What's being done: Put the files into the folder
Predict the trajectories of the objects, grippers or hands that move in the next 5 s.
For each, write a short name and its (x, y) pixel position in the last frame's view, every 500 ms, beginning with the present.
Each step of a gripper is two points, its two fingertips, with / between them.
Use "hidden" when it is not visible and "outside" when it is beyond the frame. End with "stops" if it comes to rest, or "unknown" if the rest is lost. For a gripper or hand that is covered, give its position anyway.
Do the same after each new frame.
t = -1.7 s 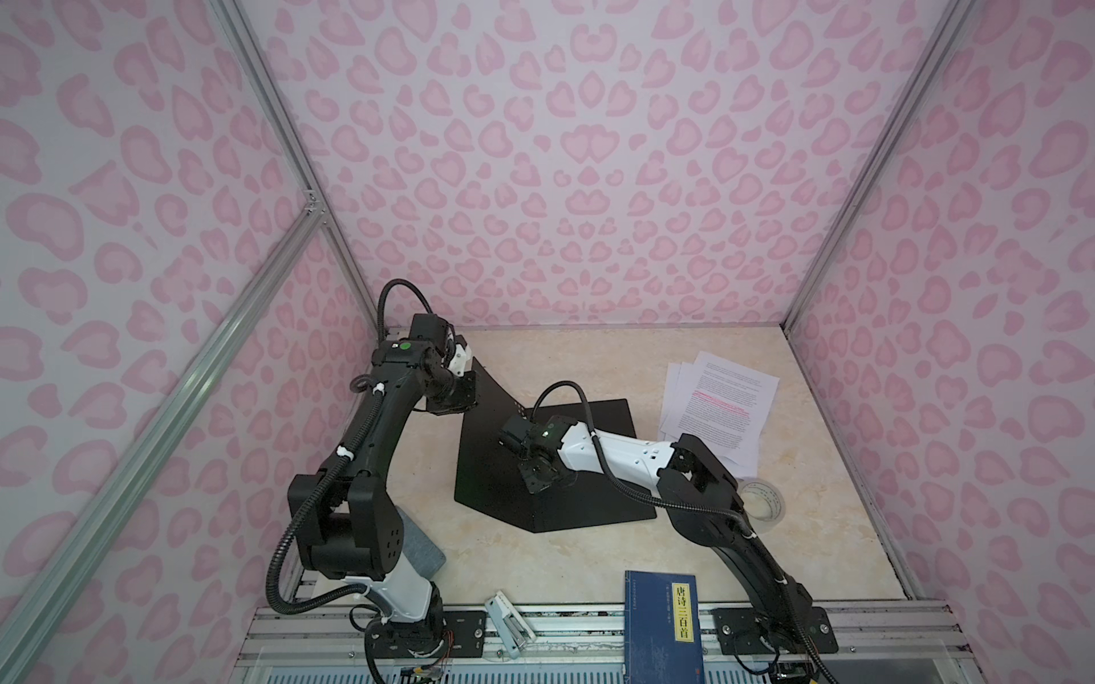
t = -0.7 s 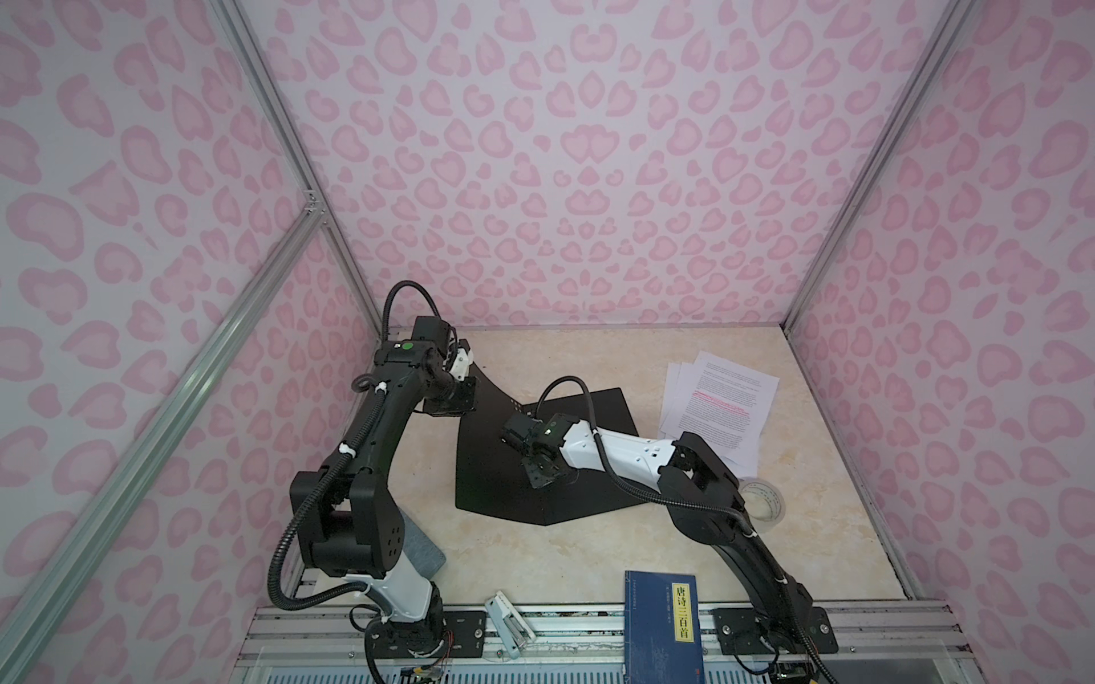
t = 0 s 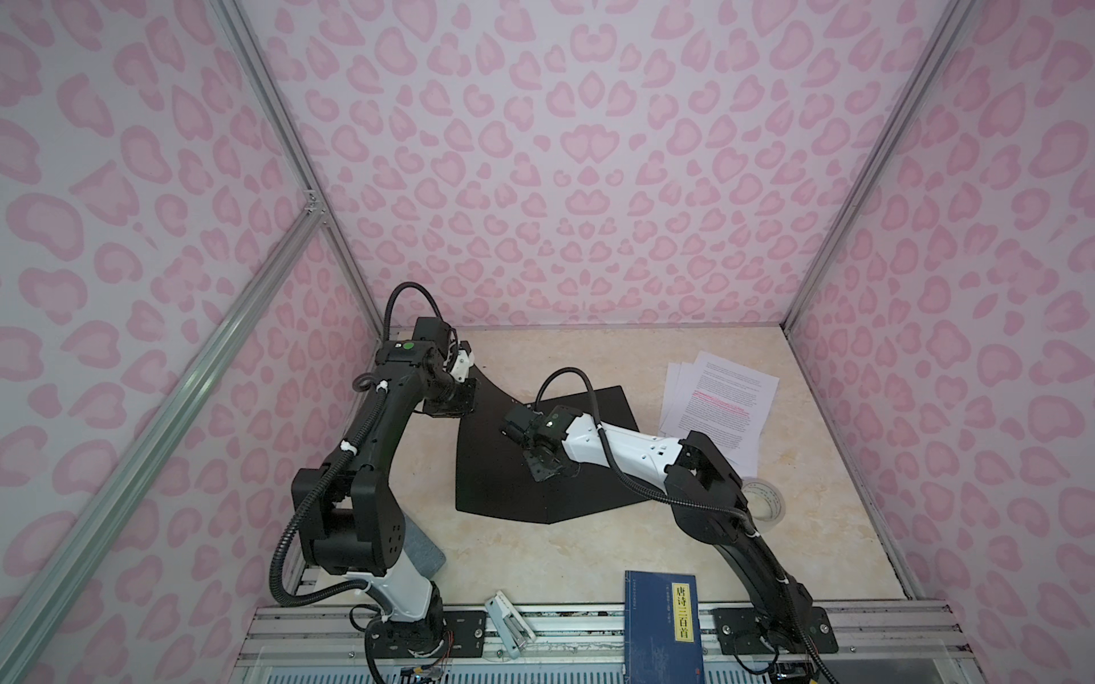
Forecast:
robot's left gripper: (471, 412)/(473, 412) (473, 414)/(474, 414) (473, 412)/(475, 412) (465, 417)/(466, 417) (464, 418)/(466, 418) (465, 419)/(467, 419) (458, 413)/(460, 412) (456, 406)/(461, 404) (424, 413)/(457, 408) (438, 391)/(471, 389) (488, 415)/(515, 417)
robot's right gripper: (553, 462)/(555, 460) (548, 452)/(553, 450) (561, 433)/(565, 431) (555, 468)/(560, 466) (541, 458)/(545, 456) (545, 429)/(549, 428) (558, 403)/(567, 401) (606, 456)/(617, 455) (642, 431)/(663, 434) (741, 426)/(769, 439) (767, 422)/(790, 439)

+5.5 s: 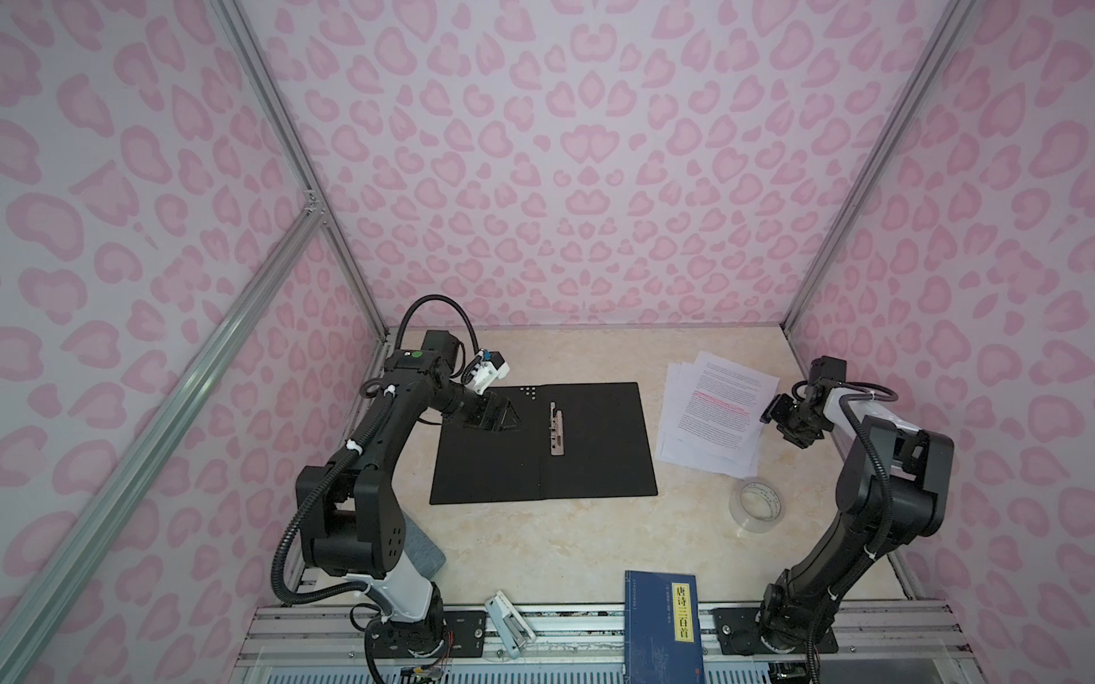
printed sheet with pink highlight: (724, 405) (724, 405) (724, 405) (721, 404) (719, 404) (719, 393) (719, 383) (711, 366) (674, 357) (617, 379) (608, 424)
robot's left gripper: (495, 423)/(521, 426) (497, 422)/(522, 425) (498, 421)/(523, 425) (498, 422)/(523, 426) (498, 422)/(523, 425) (496, 417)/(522, 420) (493, 387)/(520, 387) (491, 382)/(519, 378) (474, 387)/(502, 378) stops
robot's right gripper: (762, 419)/(784, 436) (756, 412)/(774, 428) (754, 405)/(766, 417) (754, 413)/(759, 419) (759, 412)/(761, 414) (760, 402)/(760, 403) (747, 367)/(747, 367) (728, 342)/(728, 342) (668, 344)/(668, 344) (632, 354)/(633, 354) (639, 400)/(640, 401)

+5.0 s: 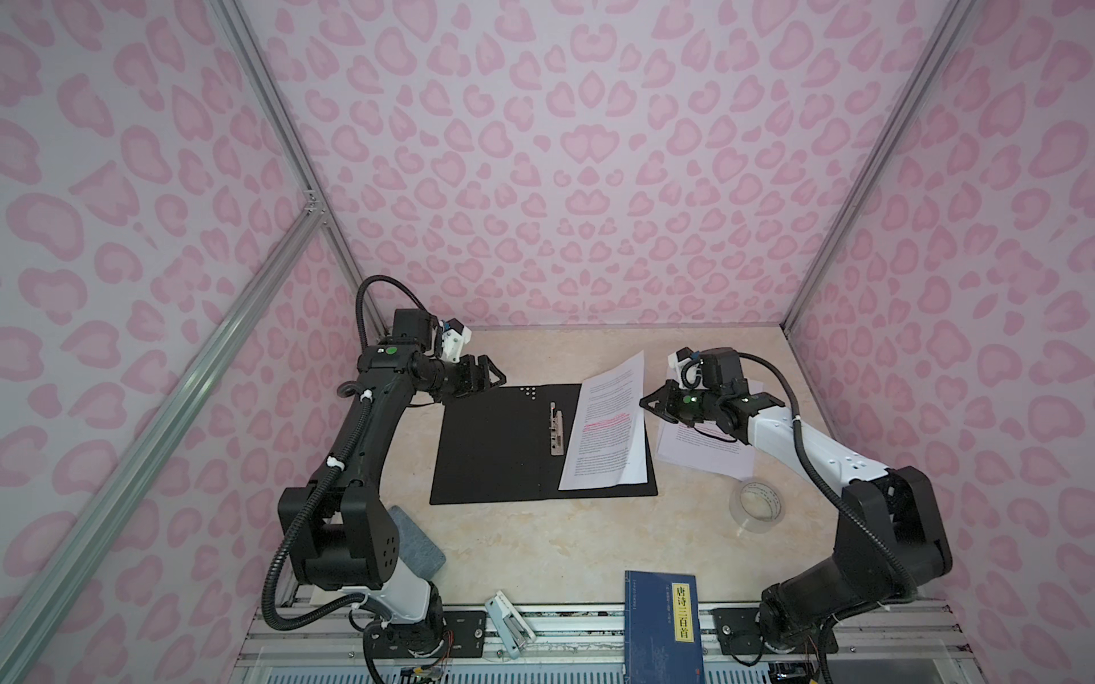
robot's left gripper: (477, 389)/(504, 379) (478, 390)/(505, 380) (480, 392)/(506, 381) (481, 391)/(507, 381) (482, 389)/(508, 379) (482, 389)/(508, 378) (483, 389)/(508, 378) (497, 385)/(525, 385) (519, 402)/(544, 407) stops
robot's right gripper: (640, 402)/(640, 403) (646, 413)/(646, 413) (644, 426)/(645, 426) (645, 428)/(645, 429) (640, 422)/(640, 422) (639, 427)/(641, 428) (639, 421)/(650, 424) (714, 415)/(729, 422) (745, 438)/(764, 451) (742, 435)/(761, 445) (752, 440)/(760, 444)

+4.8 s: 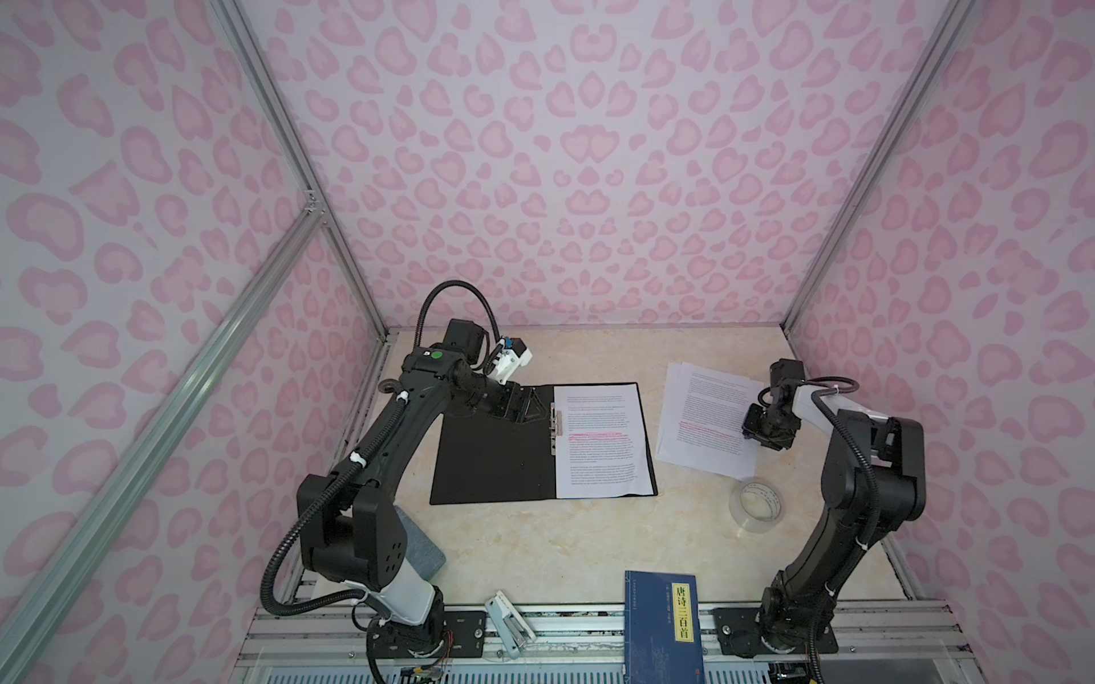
printed sheet with pink highlight: (717, 419) (719, 419) (719, 419) (719, 419) (719, 419) (719, 419) (710, 419) (710, 419) (710, 419) (707, 416) (658, 414)
robot's left gripper: (520, 409)/(545, 414) (520, 410)/(545, 414) (546, 404)/(570, 412) (631, 404)/(657, 412) (649, 436)/(676, 441) (654, 438)/(680, 442) (659, 445)/(684, 447) (665, 440)/(684, 441) (667, 443)/(679, 444) (668, 440)/(670, 440) (629, 426)/(629, 425)
robot's right gripper: (746, 437)/(761, 444) (757, 439)/(758, 440) (754, 433)/(766, 439) (756, 438)/(772, 448) (752, 435)/(767, 446) (745, 431)/(758, 440) (736, 428)/(749, 437) (736, 428)/(750, 437) (737, 432)/(750, 440) (739, 426)/(753, 435) (722, 402)/(736, 411)

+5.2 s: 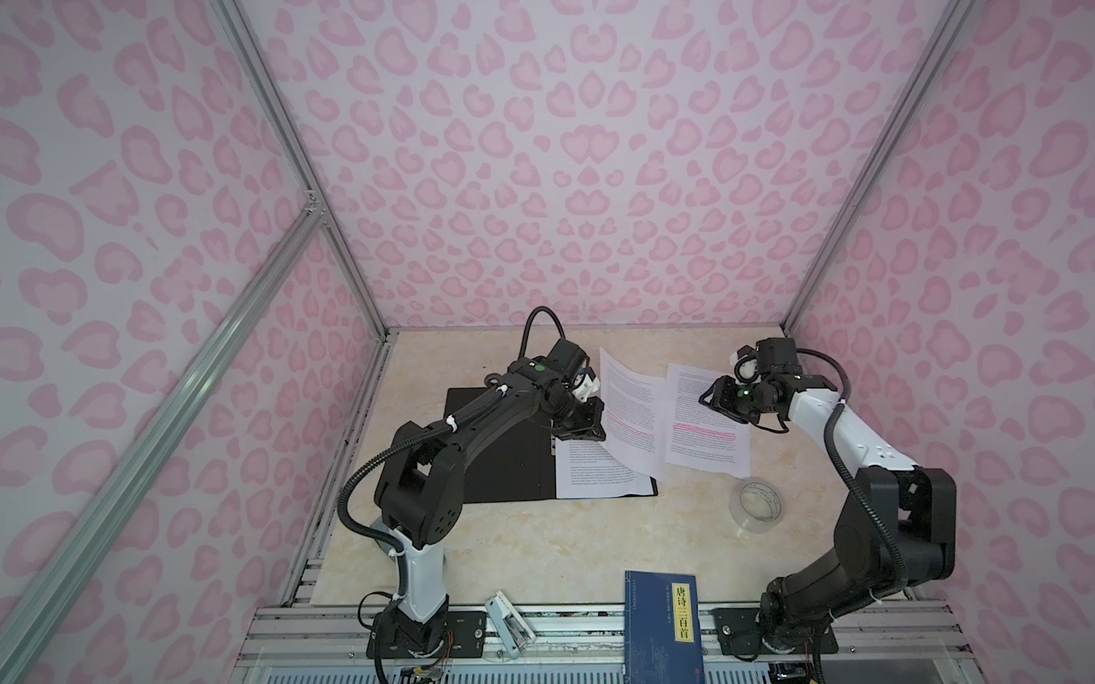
printed sheet with pink highlight: (635, 414) (613, 420) (607, 427) (607, 427) (607, 428) (604, 429) (602, 431) stops
robot's left gripper: (603, 437)/(604, 437) (581, 453)/(581, 453) (551, 467)/(586, 454) (529, 430)/(562, 416) (520, 433)/(553, 420) (522, 436)/(555, 429) (521, 431)/(554, 427) (529, 440)/(553, 469) (535, 481)/(548, 522) (546, 477)/(559, 518) (556, 469)/(570, 508)
robot's right gripper: (700, 400)/(714, 407) (664, 418)/(678, 423) (648, 419)/(662, 423) (648, 408)/(662, 413) (643, 404)/(656, 408) (635, 408)/(648, 411) (635, 415)/(647, 417) (620, 361)/(631, 362) (601, 364)/(612, 366) (589, 372)/(599, 373) (584, 382)/(593, 383)

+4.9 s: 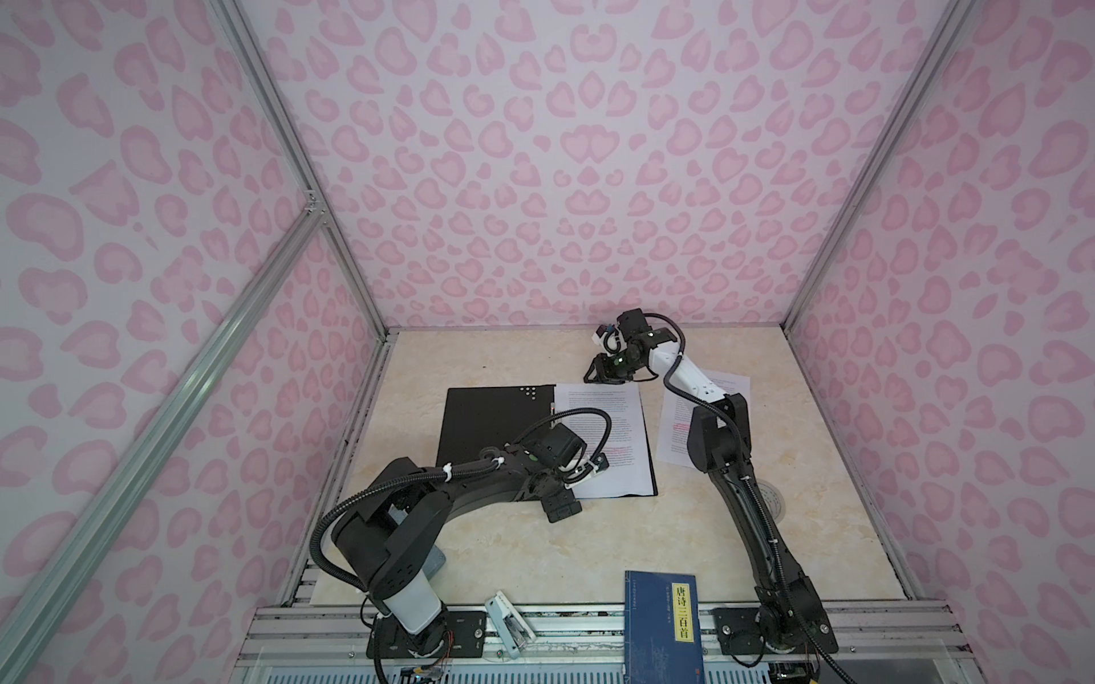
robot's left gripper: (554, 470)/(568, 510) (557, 468)/(571, 507) (557, 468)/(572, 507) (543, 479)/(558, 520) (543, 486)/(558, 527) (547, 487)/(563, 527) (550, 488)/(567, 528) (551, 488)/(567, 528) (535, 496)/(552, 537) (555, 455)/(579, 492) (577, 427)/(607, 454)
robot's right gripper: (585, 380)/(594, 381) (587, 384)/(597, 384) (614, 344)/(625, 346) (629, 369)/(641, 372) (636, 382)/(648, 385) (629, 388)/(641, 391) (627, 392)/(639, 393) (623, 393)/(636, 392) (627, 396)/(641, 396) (695, 393)/(717, 399) (749, 423)/(772, 437)

